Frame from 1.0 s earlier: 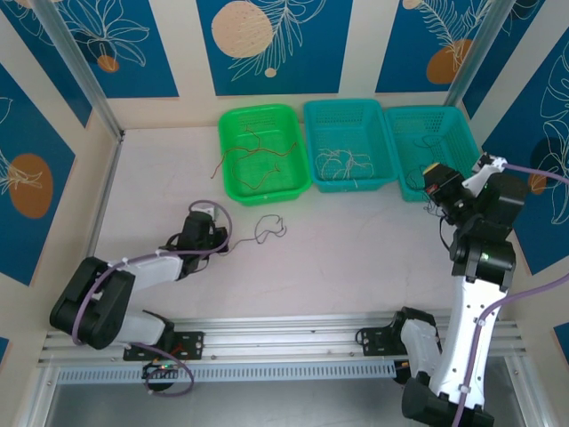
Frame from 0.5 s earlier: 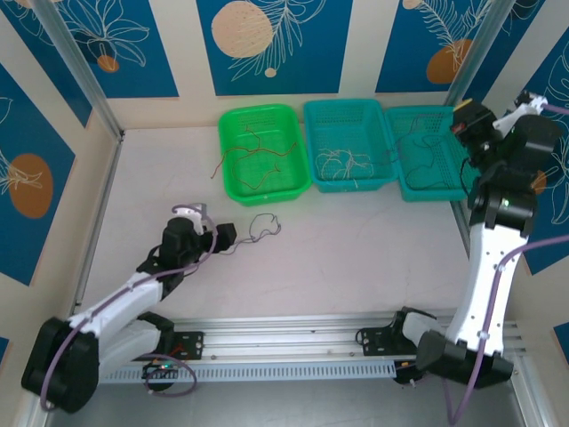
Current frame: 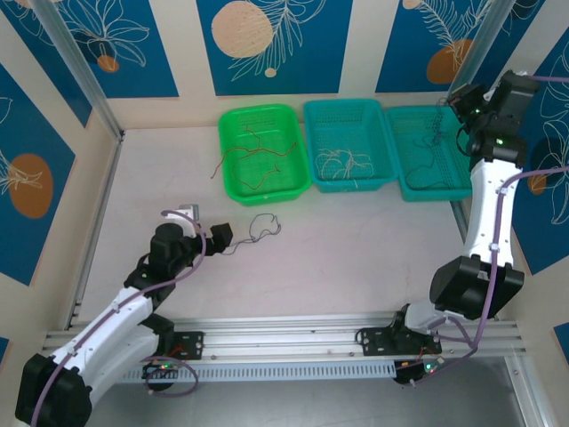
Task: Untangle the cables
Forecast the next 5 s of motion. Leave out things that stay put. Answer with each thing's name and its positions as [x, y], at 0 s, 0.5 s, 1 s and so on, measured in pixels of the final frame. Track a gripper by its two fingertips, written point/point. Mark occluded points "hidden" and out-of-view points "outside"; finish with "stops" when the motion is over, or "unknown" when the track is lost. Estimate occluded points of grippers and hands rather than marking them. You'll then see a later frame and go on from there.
black cable: [438, 123] [417, 169] [418, 175] stops
black cable: [259, 231] [259, 231] [259, 231] [259, 231] [259, 231] [260, 232] [269, 241] [330, 197] [399, 153] [424, 143] [416, 155]
robot's left gripper: [200, 225]/[227, 224] [200, 229]/[227, 228] [206, 235]/[232, 233] [213, 230]/[237, 228] [209, 246]/[233, 245] [208, 248]/[233, 247] [231, 249]/[249, 251] [258, 230]/[270, 238] [274, 197]/[290, 208] [266, 197]/[285, 208] [246, 208]/[272, 214]
robot's right gripper: [461, 92]/[461, 92] [425, 160]/[427, 162] [413, 137]/[427, 159] [292, 202]/[315, 200] [246, 235]/[267, 221] [254, 241]/[264, 232] [269, 246]/[269, 246] [307, 190]/[308, 190] [416, 113]/[416, 113] [424, 106]/[426, 108] [414, 114]/[426, 125]

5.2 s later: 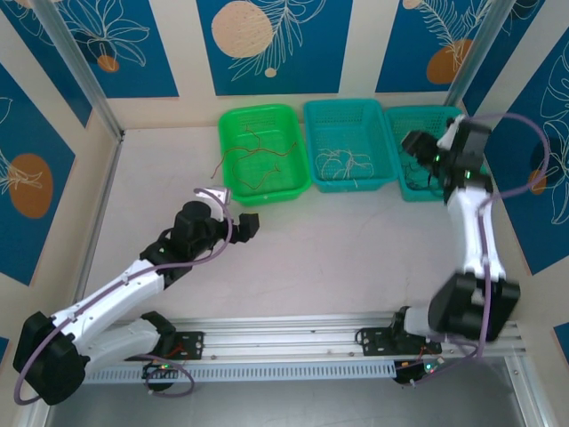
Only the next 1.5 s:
robot's left gripper: [226, 208]/[255, 214] [197, 207]/[230, 214] [173, 209]/[205, 214] [168, 209]/[198, 211]
robot's right gripper: [407, 138]/[422, 149] [378, 207]/[404, 214] [366, 200]/[395, 203] [364, 198]/[393, 200]

